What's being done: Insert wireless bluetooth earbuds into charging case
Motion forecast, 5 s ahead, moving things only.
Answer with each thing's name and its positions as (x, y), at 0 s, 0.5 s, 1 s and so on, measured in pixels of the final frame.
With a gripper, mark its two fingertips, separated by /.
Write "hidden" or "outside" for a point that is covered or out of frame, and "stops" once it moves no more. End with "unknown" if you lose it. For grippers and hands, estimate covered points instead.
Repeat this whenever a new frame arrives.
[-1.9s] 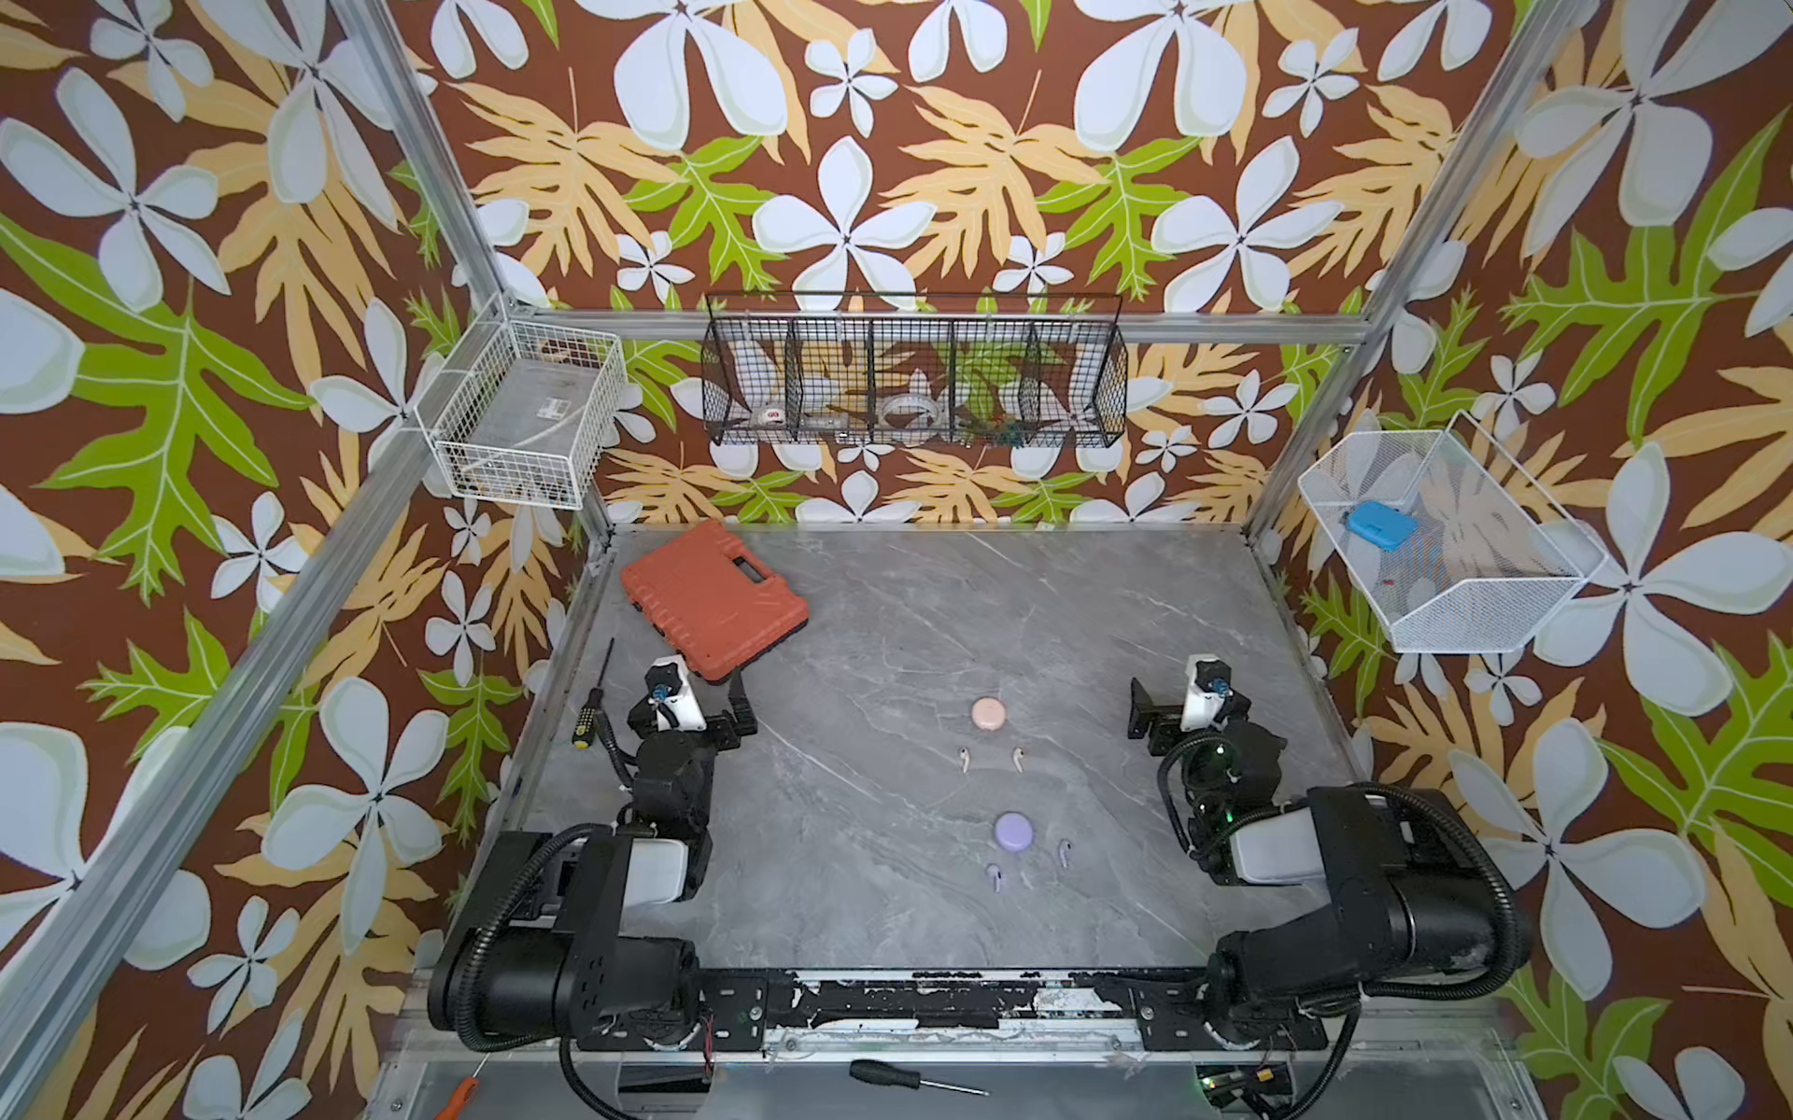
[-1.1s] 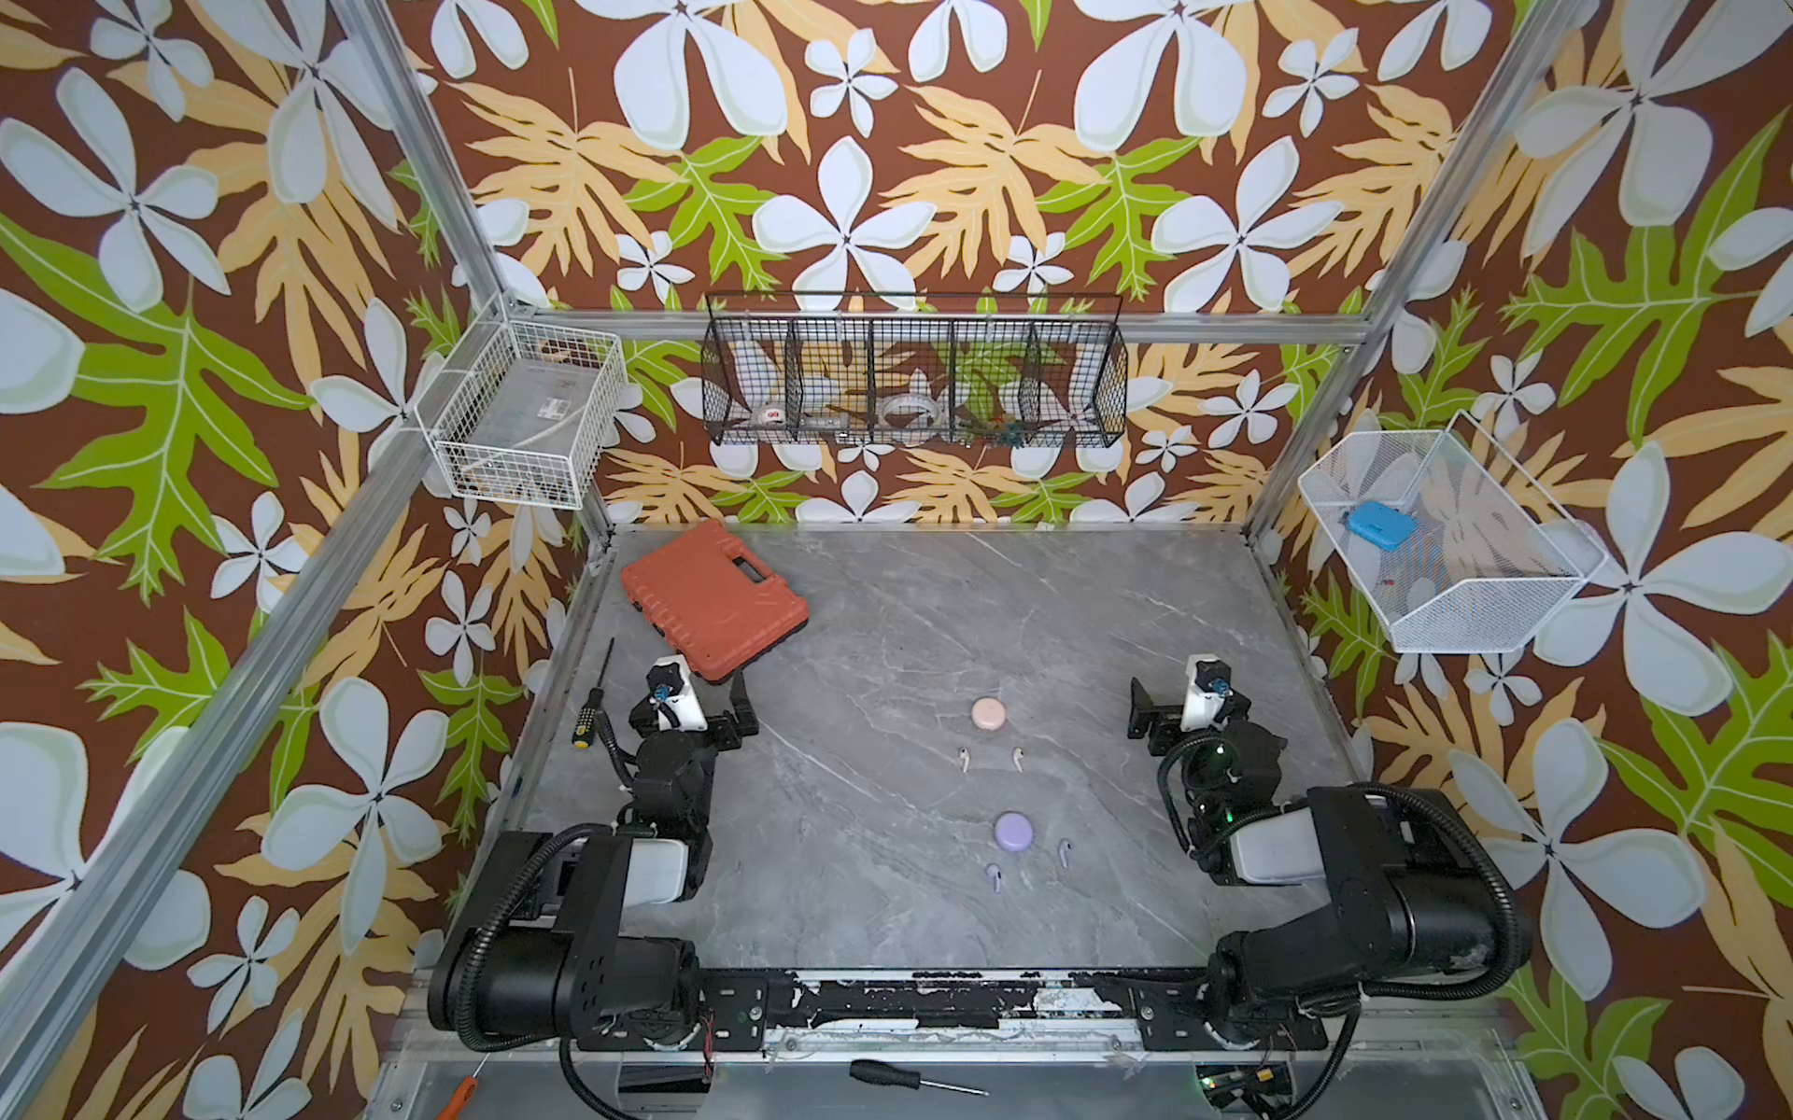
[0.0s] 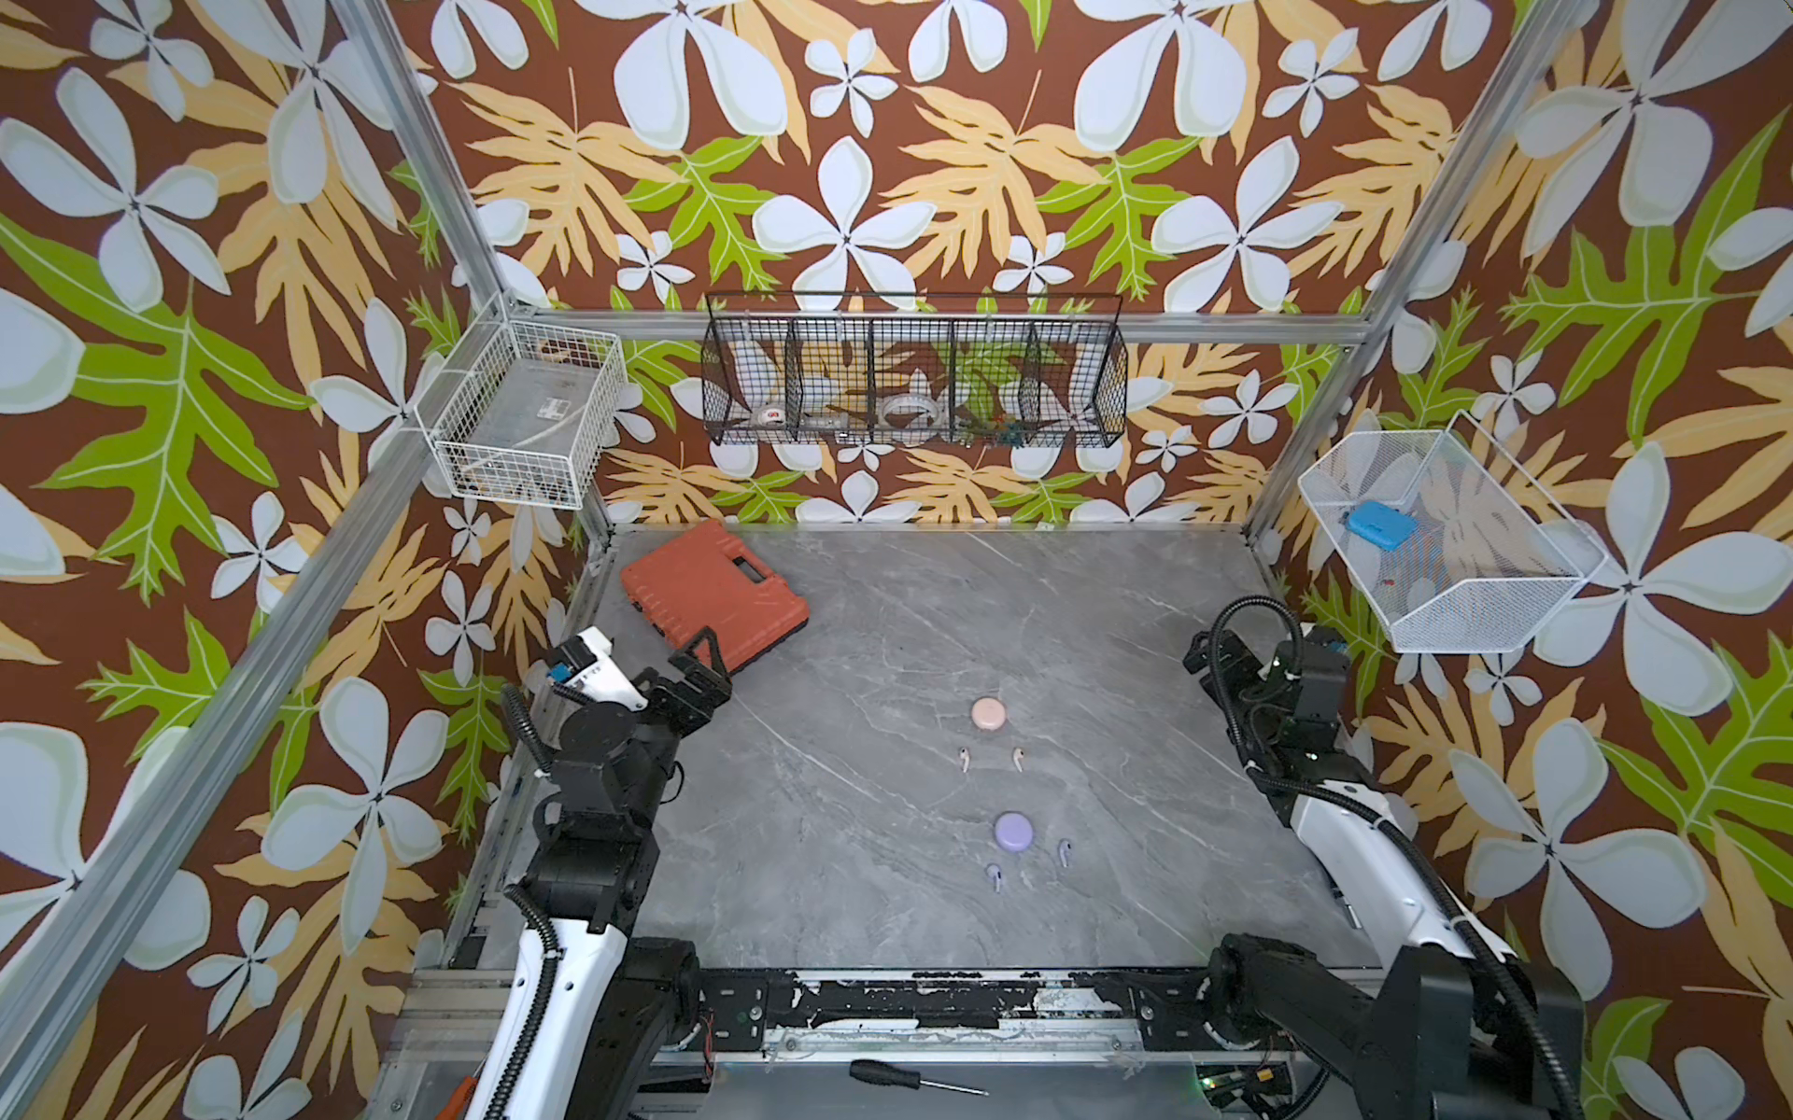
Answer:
pink round earbud charging case: (989, 714) (989, 714) (989, 714) (989, 714) hidden hidden hidden hidden hidden (933, 728) (917, 764)
robot's left gripper: (657, 669)/(711, 632) (808, 737)/(873, 717) (895, 715)/(968, 714) (956, 696)/(1021, 706) (962, 704)/(1020, 717) (967, 712)/(1016, 723) (975, 714)/(1015, 722) (979, 713)/(1010, 720) (966, 687)/(999, 696) (902, 725)/(936, 744) (896, 756)/(927, 782)
robot's right gripper: (1201, 636)/(1245, 686) (1205, 653)/(1259, 699) (1176, 676)/(1233, 717) (1171, 673)/(1227, 712) (1172, 665)/(1226, 702) (1172, 666)/(1224, 702) (1175, 662)/(1227, 698) (1175, 664)/(1228, 699) (1157, 671)/(1206, 706) (1057, 684)/(1093, 702) (963, 733)/(991, 732)

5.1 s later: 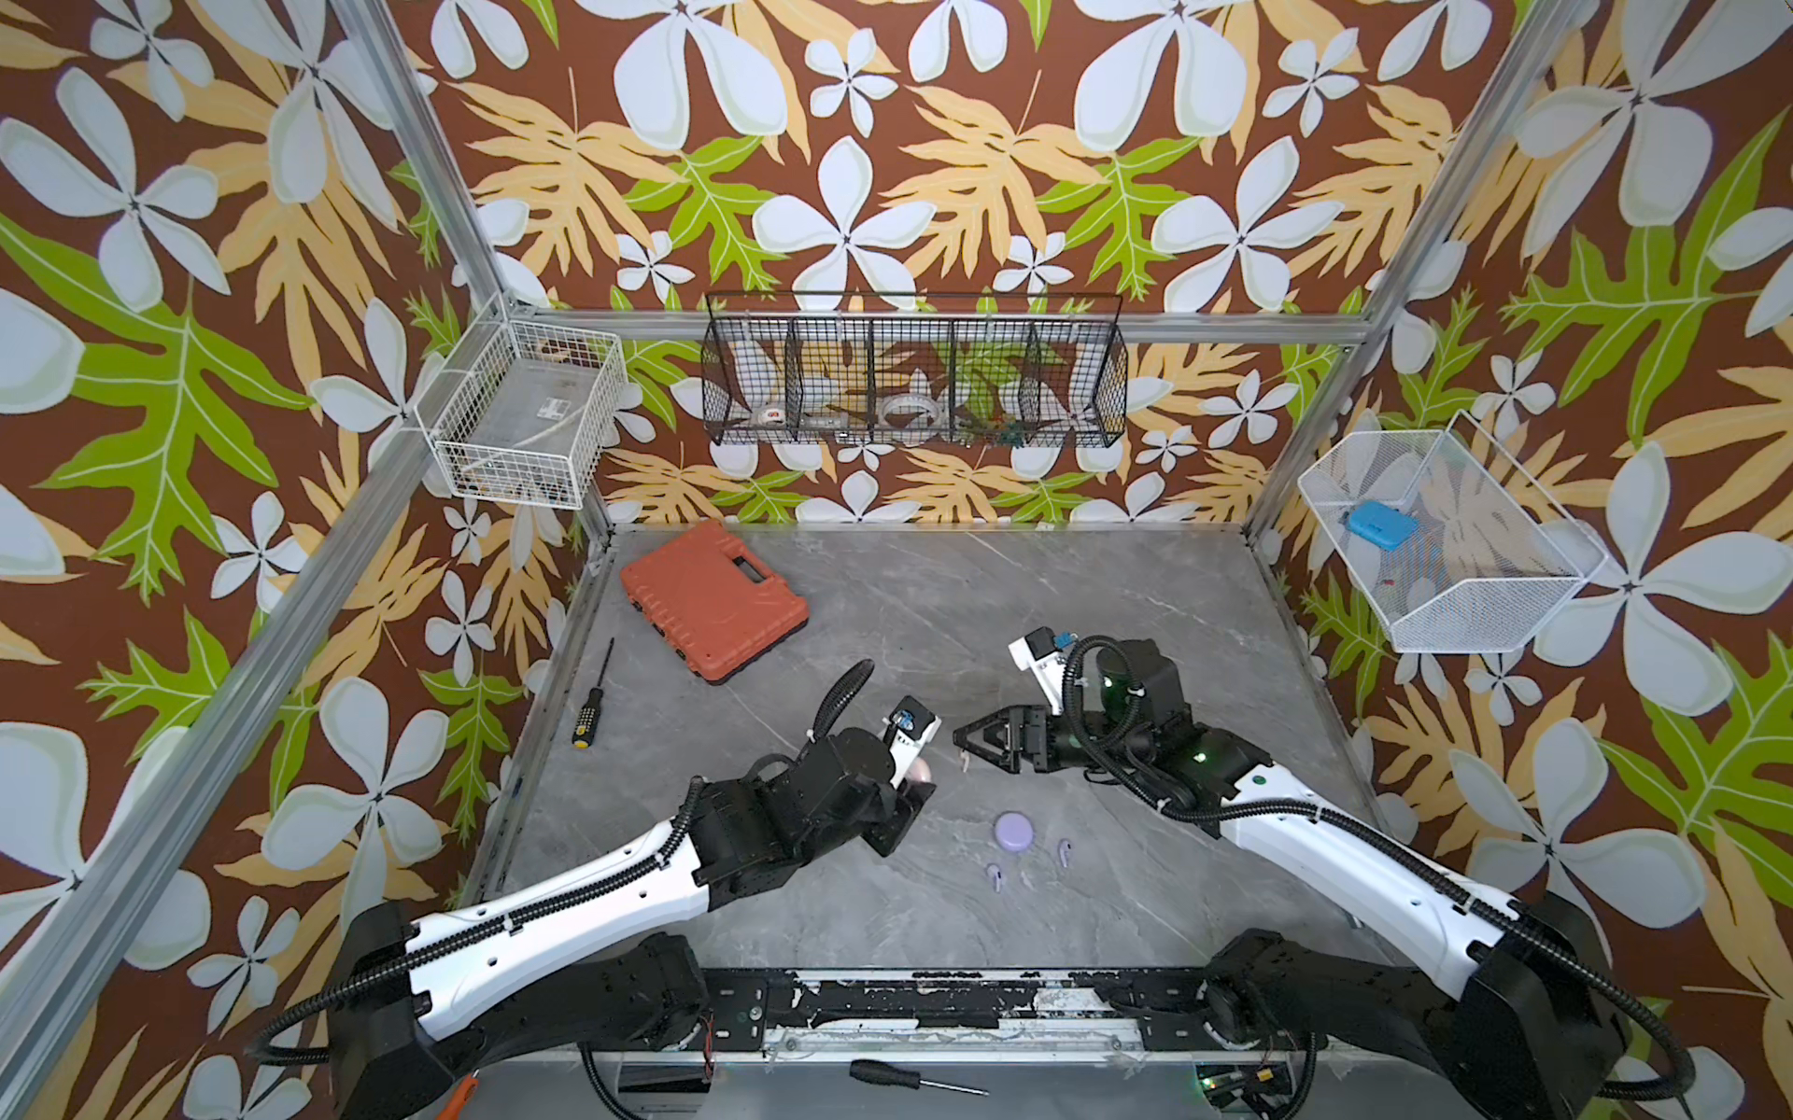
robot's right gripper: (955, 738)/(983, 736) (928, 778)/(951, 768) (922, 791)/(940, 782) (919, 795)/(933, 787) (919, 800)/(932, 793) stops

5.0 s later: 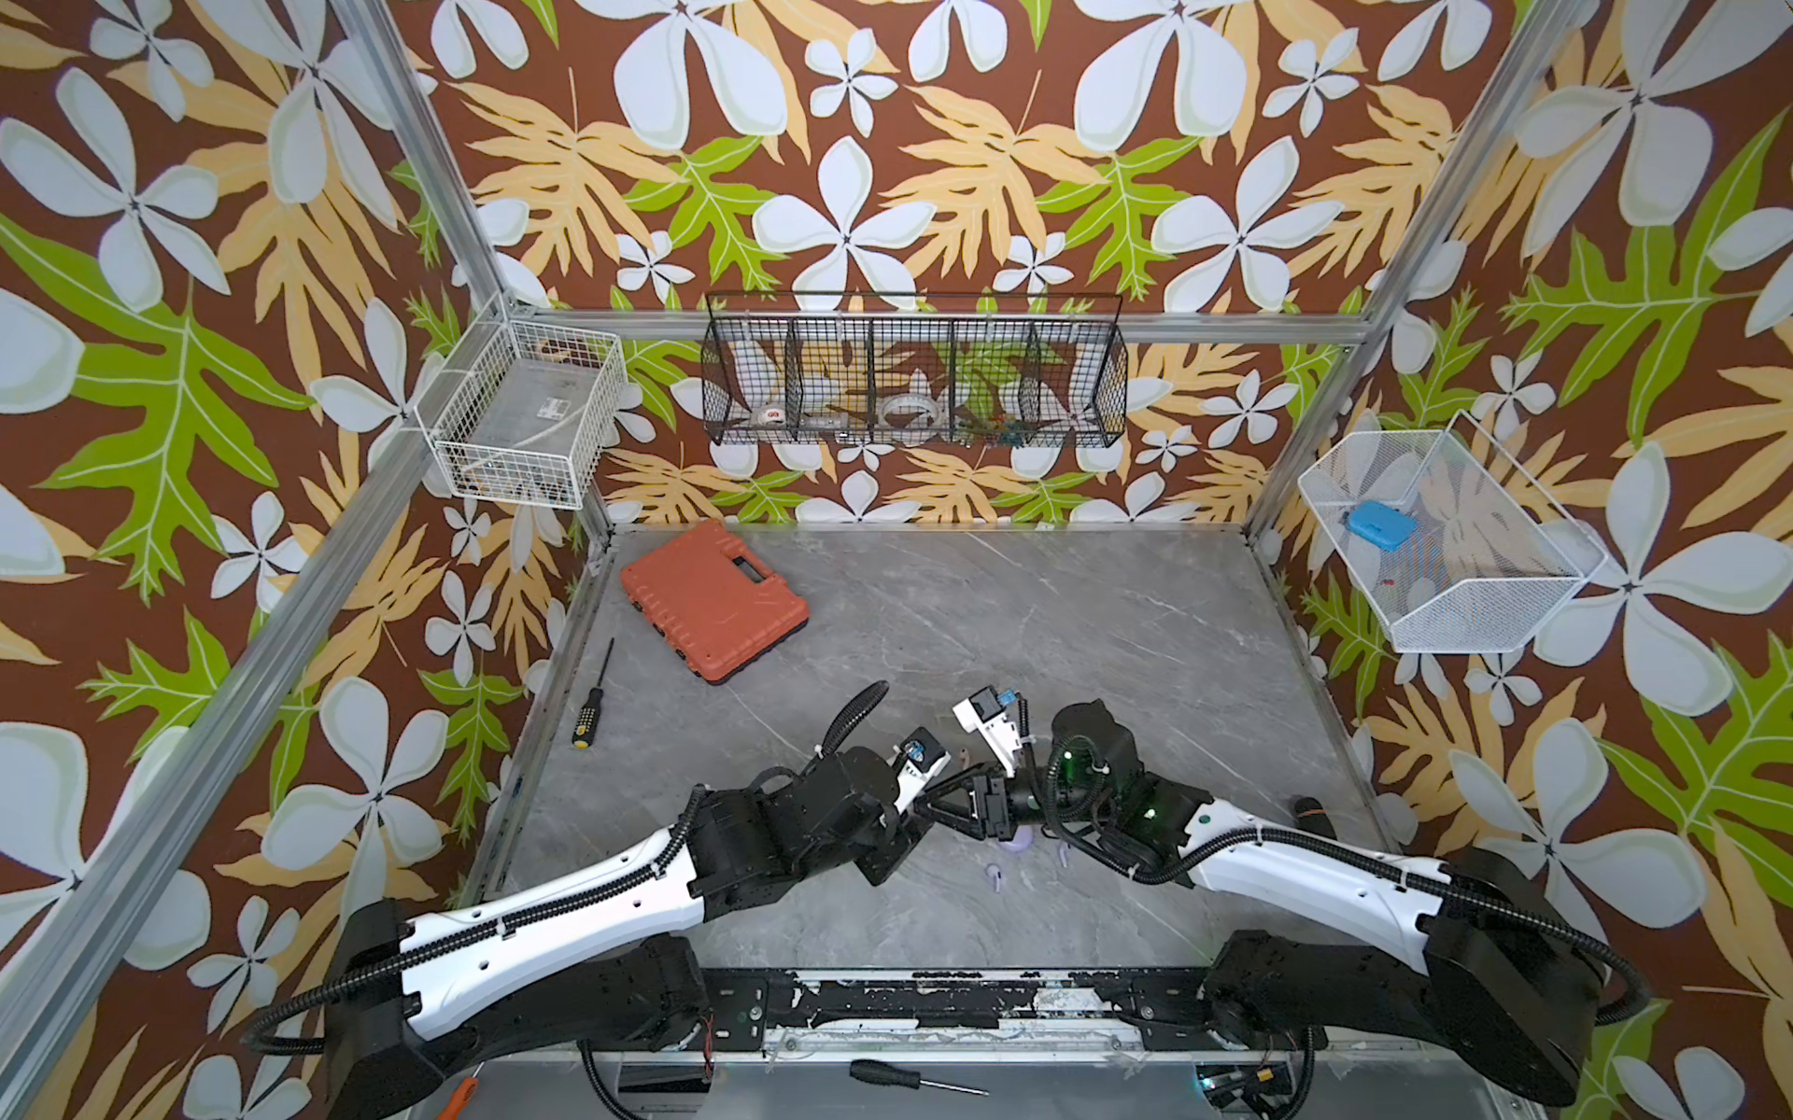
pink round earbud charging case: (913, 798) (911, 800) (910, 805) (916, 809) (916, 809) (908, 809) (936, 798) (941, 808) (938, 824) stops
robot's left gripper: (901, 789)/(928, 822) (900, 789)/(927, 822) (903, 795)/(929, 828) (906, 802)/(931, 837) (906, 801)/(931, 835) (895, 769)/(945, 830) (873, 780)/(922, 829) (925, 829)/(949, 875) (937, 830)/(953, 864) (942, 840)/(951, 863) (944, 851)/(948, 860)
robot's right gripper: (915, 811)/(924, 803) (913, 812)/(921, 804) (908, 819)/(918, 810) (912, 830)/(920, 823) (915, 829)/(920, 825) (918, 819)/(921, 815) (941, 802)/(944, 796) (948, 813)/(950, 806) (947, 830)/(948, 821) stops

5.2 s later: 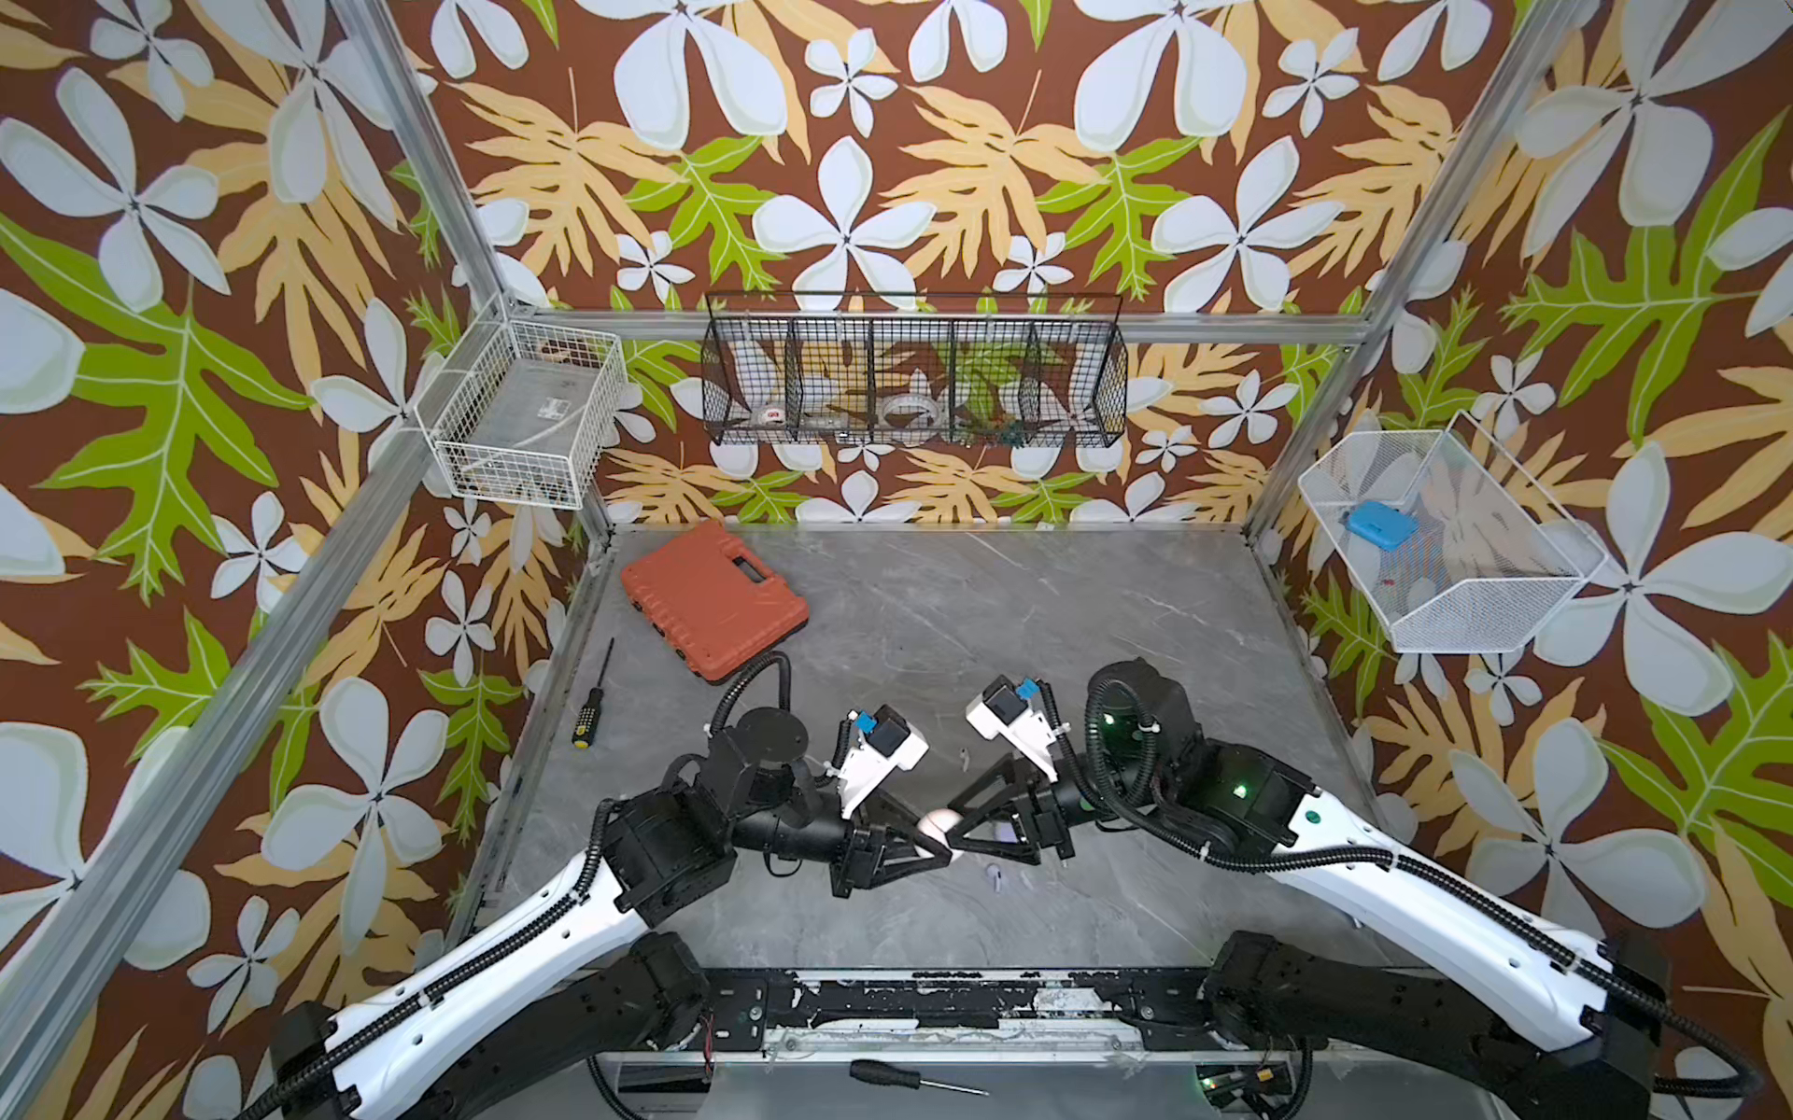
pink round earbud charging case: (938, 829) (919, 812) (905, 843) (908, 846) (910, 849) (907, 843) (909, 839) (916, 852) stops
robot's left gripper: (945, 847)/(948, 858) (922, 814)/(928, 828) (912, 837)/(916, 855) (921, 854)/(924, 873) (920, 862)/(921, 881) (910, 834)/(914, 852) (919, 850)/(924, 868) stops
robot's right gripper: (949, 840)/(951, 813) (968, 837)/(980, 778) (938, 850)/(967, 779) (923, 862)/(954, 786) (927, 838)/(963, 764) (970, 759)/(1024, 711) (1025, 741)/(1061, 735) (1007, 742)/(1032, 739) stops

